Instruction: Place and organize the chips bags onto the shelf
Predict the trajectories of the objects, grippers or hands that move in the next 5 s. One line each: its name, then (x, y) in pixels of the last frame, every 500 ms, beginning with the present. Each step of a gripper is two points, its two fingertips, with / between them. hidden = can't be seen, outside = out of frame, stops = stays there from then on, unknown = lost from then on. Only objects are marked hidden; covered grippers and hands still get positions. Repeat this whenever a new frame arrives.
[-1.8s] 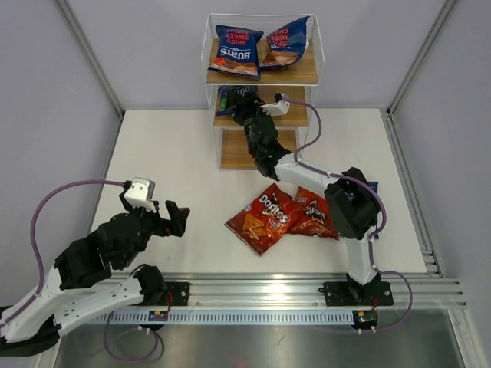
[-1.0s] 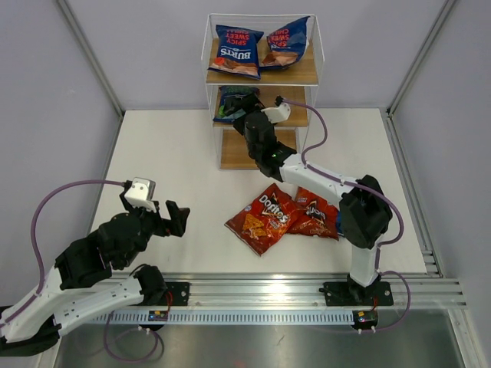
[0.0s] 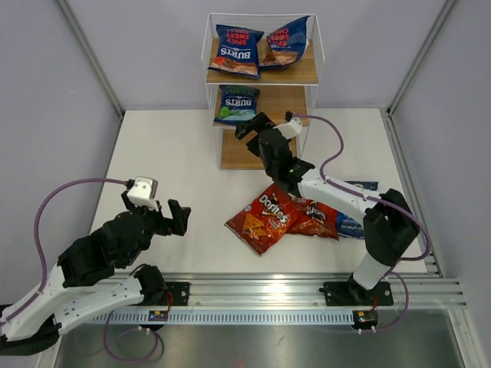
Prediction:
blue Kettle salt and vinegar chips bag: (357, 209) (357, 209) (357, 209) (357, 209) (357, 209) (358, 209) (359, 208) (362, 202) (374, 157) (349, 152) (343, 149)
robot's left gripper: (160, 202)/(190, 208) (166, 204)/(194, 209) (217, 212)/(241, 220) (193, 214)/(220, 222) (168, 212)/(196, 219) (166, 213)/(193, 220) (167, 214)/(193, 223) (166, 215)/(192, 225) (168, 215)/(193, 226) (222, 214)/(240, 228) (275, 197)/(291, 219)
robot's right gripper: (240, 124)/(258, 138) (266, 150)/(290, 156) (324, 167)/(348, 180) (357, 169)/(377, 186) (361, 165)/(385, 175) (360, 185)/(382, 195) (360, 195)/(367, 198) (367, 190)/(368, 190) (388, 144)/(388, 144) (369, 147)/(370, 147) (369, 151)/(369, 151)

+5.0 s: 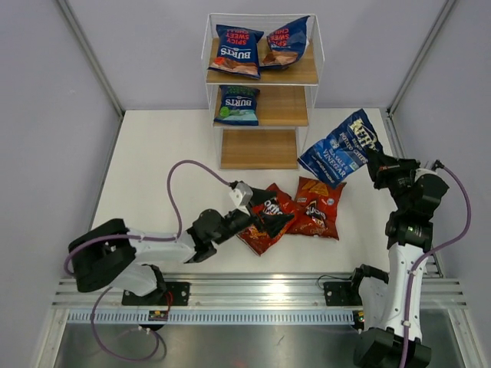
blue Kettle salt and vinegar chips bag: (342, 149) (328, 148) (324, 146) (322, 143) (323, 143) (323, 144) (324, 143) (296, 149) (274, 148) (265, 136) (272, 130)
robot's left gripper: (278, 193)/(294, 213) (298, 180)/(312, 201) (299, 171)/(313, 192) (305, 157)/(317, 182) (312, 152)/(322, 173) (310, 150)/(318, 164) (313, 155)/(315, 159) (283, 170)/(286, 171) (266, 160)/(268, 159) (264, 150)/(266, 148) (271, 145)/(273, 142)
robot's right gripper: (366, 150)/(366, 150) (353, 147)/(353, 147) (348, 145)/(348, 145) (349, 140)/(349, 140) (351, 139)/(351, 139) (350, 141)/(350, 141) (352, 139)/(346, 144) (362, 131)/(360, 145) (362, 140)/(368, 153) (363, 142)/(370, 155) (364, 143)/(370, 156)

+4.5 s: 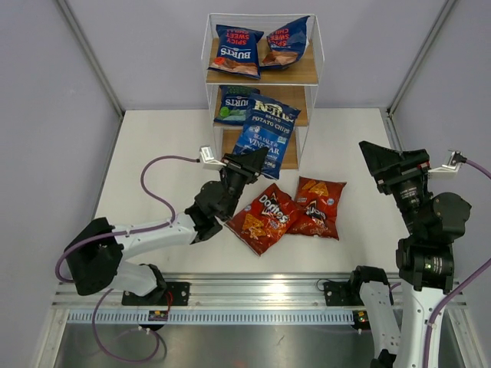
blue Kettle salt and vinegar chips bag: (265, 136) (272, 130) (279, 124) (283, 116) (284, 112) (285, 109) (288, 107) (288, 104) (288, 103) stops
robot's left gripper: (264, 149)/(266, 147) (271, 146)/(273, 144) (279, 139)/(281, 136) (284, 125)/(288, 121) (286, 120)/(290, 116) (286, 113)/(290, 109) (287, 112)/(292, 107) (284, 101)/(289, 95) (286, 103)/(291, 97) (285, 106)/(298, 92) (284, 111)/(300, 91)
robot's right gripper: (363, 142)/(370, 155) (364, 143)/(370, 156) (378, 151)/(388, 158) (385, 165)/(401, 169) (394, 174)/(413, 177) (400, 176)/(419, 178) (398, 178)/(417, 180) (392, 177)/(411, 179) (390, 176)/(409, 178) stops

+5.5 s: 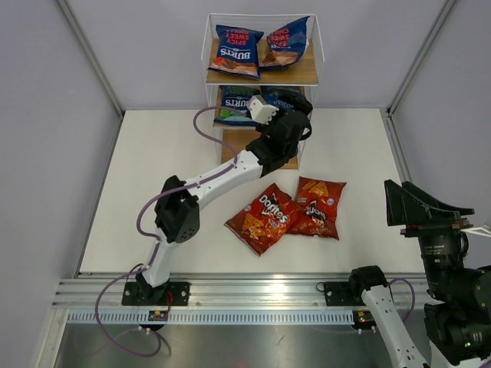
robot's left gripper: (284, 118)/(300, 97) (280, 122)/(297, 102) (272, 140)/(291, 122) (274, 140)/(295, 126) (261, 144)/(283, 132) (215, 163)/(243, 158) (181, 195)/(211, 194) (192, 205)/(220, 207) (198, 204)/(225, 207) stops
robot's right gripper: (390, 179)/(407, 180) (392, 181)/(407, 182) (385, 177)/(400, 179) (358, 163)/(376, 169) (350, 163)/(372, 168) (337, 171)/(359, 180) (322, 184)/(343, 192) (302, 215)/(313, 226) (292, 215)/(301, 230) (282, 218)/(292, 231) (276, 215)/(287, 229)

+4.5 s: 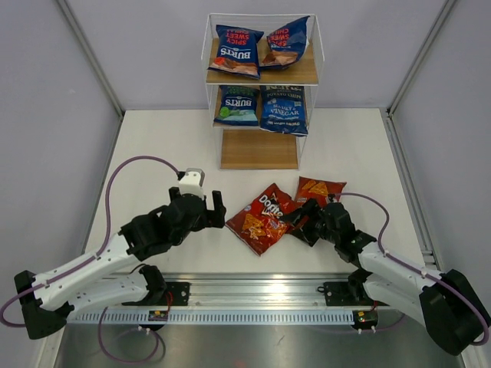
red Doritos bag: (265, 219) (263, 215) (260, 212) (261, 202) (267, 194) (275, 191) (279, 188) (283, 185) (282, 185) (279, 192) (276, 189)
red Doritos bag: (316, 208) (314, 204) (311, 201) stops
robot's left gripper: (197, 206)/(225, 209) (196, 206)/(223, 209) (193, 207)/(220, 209) (188, 211)/(212, 209) (215, 219)/(221, 207) (243, 201)/(235, 185) (254, 201)/(244, 184) (254, 212)/(250, 193) (262, 206)/(256, 186) (265, 197)/(258, 179) (263, 189)/(261, 185)
robot's right gripper: (281, 218)/(292, 231) (275, 214)/(286, 228) (271, 213)/(273, 217) (273, 197)/(273, 197) (281, 189)/(281, 189) (282, 188)/(282, 188) (286, 187)/(286, 187) (290, 179)/(290, 179) (287, 179)/(287, 179) (286, 186)/(286, 186) (291, 189)/(292, 187)

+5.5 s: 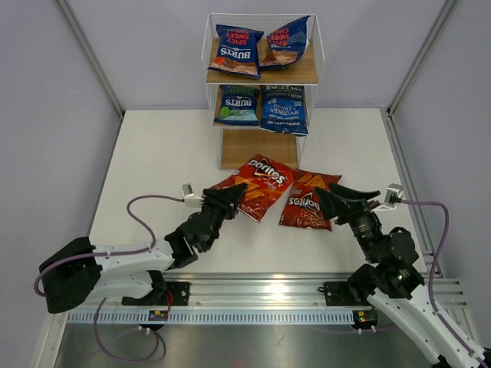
red Doritos bag: (255, 185) (252, 175) (252, 162) (243, 157) (246, 147) (247, 148) (247, 150) (248, 152) stops
robot's left gripper: (245, 188)/(245, 184) (245, 175)/(247, 171) (248, 165)/(250, 162) (236, 160)/(238, 156) (240, 152)/(241, 147) (240, 151)/(243, 144) (238, 163)/(244, 147) (239, 166)/(245, 145) (235, 176)/(242, 154) (233, 180)/(241, 159) (231, 180)/(241, 160)
robot's right gripper: (317, 187)/(330, 182) (336, 194)/(351, 191) (335, 195)/(350, 191) (330, 195)/(343, 190) (326, 198)/(338, 192) (332, 199)/(344, 191) (334, 200)/(345, 192) (336, 201)/(346, 193) (335, 201)/(345, 194) (328, 198)/(340, 194) (297, 200)/(314, 200)

